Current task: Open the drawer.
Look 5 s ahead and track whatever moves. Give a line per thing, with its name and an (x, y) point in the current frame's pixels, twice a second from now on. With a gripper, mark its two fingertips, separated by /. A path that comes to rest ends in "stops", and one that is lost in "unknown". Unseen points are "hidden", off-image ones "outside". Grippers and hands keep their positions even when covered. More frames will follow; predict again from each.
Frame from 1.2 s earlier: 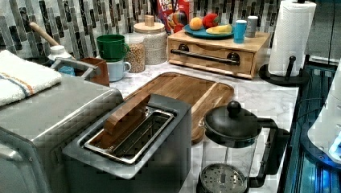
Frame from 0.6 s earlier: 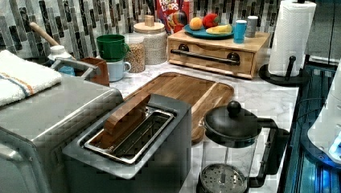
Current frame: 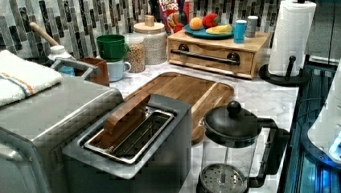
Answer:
black robot gripper: (159, 23)/(172, 13) (176, 37)/(188, 27) (184, 40)/(194, 29) (191, 36)/(200, 27) (191, 37)/(200, 28) (188, 45)/(196, 34) (188, 56)/(197, 44) (193, 69)/(202, 57) (193, 70)/(202, 59) (193, 71)/(201, 59) (190, 73)/(199, 62)

